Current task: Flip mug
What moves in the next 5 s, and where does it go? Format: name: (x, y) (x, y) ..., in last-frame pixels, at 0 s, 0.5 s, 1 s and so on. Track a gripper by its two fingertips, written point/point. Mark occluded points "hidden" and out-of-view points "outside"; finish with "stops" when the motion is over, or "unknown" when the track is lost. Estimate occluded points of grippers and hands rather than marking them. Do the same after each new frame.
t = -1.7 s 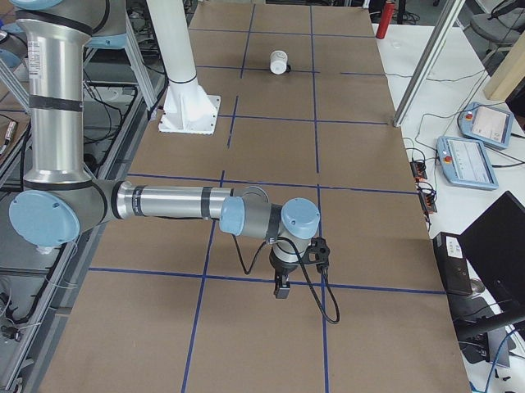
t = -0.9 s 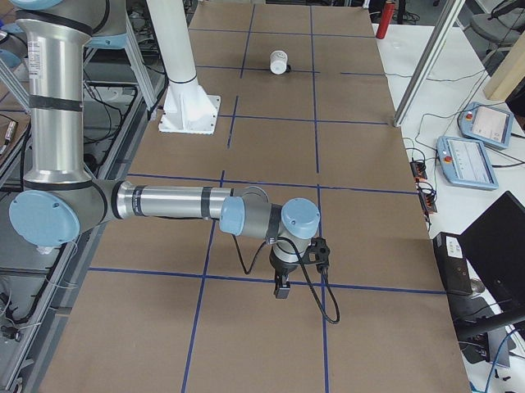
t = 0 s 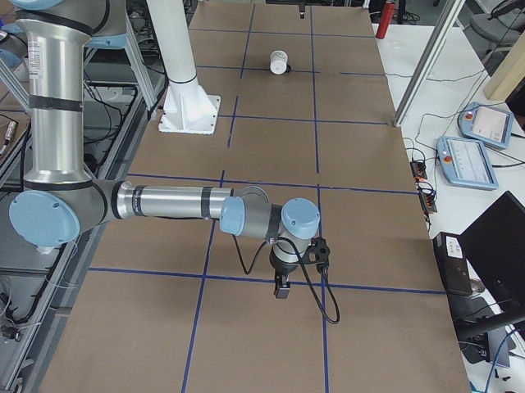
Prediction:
white mug with black handle: (279, 62) (279, 62) (279, 62) (279, 62) (279, 62) (276, 62) (273, 62) (274, 65) (275, 71) (276, 78) (274, 89)
robot's left gripper: (300, 18)/(299, 24) (291, 35)/(292, 39) (281, 43)/(280, 42) (278, 46)/(276, 42) (282, 56)/(280, 51) (278, 61)/(277, 57) (265, 63)/(265, 62) (266, 63)/(267, 62) (267, 67)/(267, 67) (273, 77)/(273, 78) (274, 96)/(275, 97)

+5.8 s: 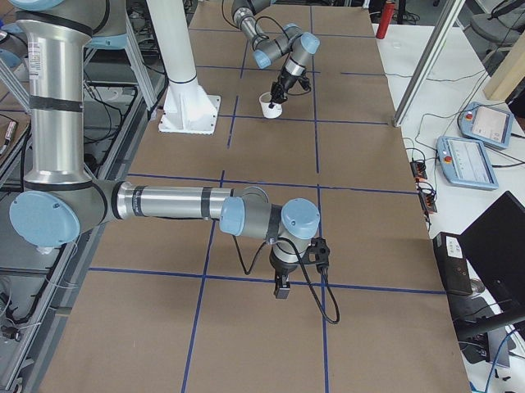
robot's left gripper: (267, 109)/(268, 110) (268, 110)/(269, 111) (265, 107)/(267, 114) (267, 92)/(269, 101) (286, 63)/(287, 68) (303, 38)/(300, 45) (298, 20)/(293, 27) (291, 4)/(287, 11) outside/(287, 4) stops

